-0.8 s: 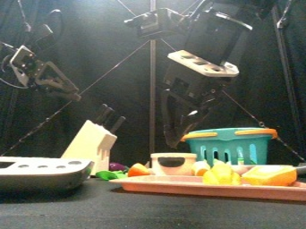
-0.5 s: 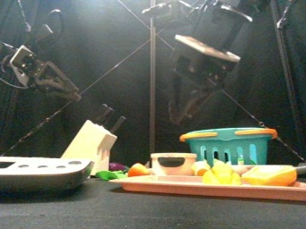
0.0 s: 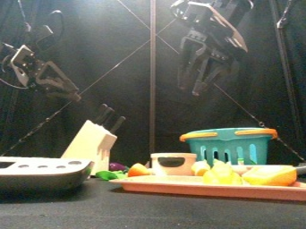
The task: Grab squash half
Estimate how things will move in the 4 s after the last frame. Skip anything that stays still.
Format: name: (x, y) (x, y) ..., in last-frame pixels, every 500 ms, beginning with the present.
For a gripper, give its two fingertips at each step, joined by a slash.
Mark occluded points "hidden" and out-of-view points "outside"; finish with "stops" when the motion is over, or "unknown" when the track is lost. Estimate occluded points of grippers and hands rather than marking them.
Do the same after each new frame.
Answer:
yellow lumpy toy food: (221, 175) (221, 175) (221, 175) (221, 175) (221, 175) (221, 175) (220, 175) (216, 175) (213, 175)
left gripper: (78, 101)/(80, 98) (78, 101)/(80, 98) (75, 105)/(78, 102) (72, 109)/(75, 106) (69, 113)/(72, 110) (67, 114)/(71, 111) stops
right gripper: (182, 90)/(196, 95) (197, 105)/(216, 114) (191, 123)/(219, 132) (185, 142)/(222, 150) (186, 155)/(237, 161) (190, 172)/(249, 175) (190, 182)/(247, 185) (193, 183)/(240, 185) (200, 183)/(234, 184)

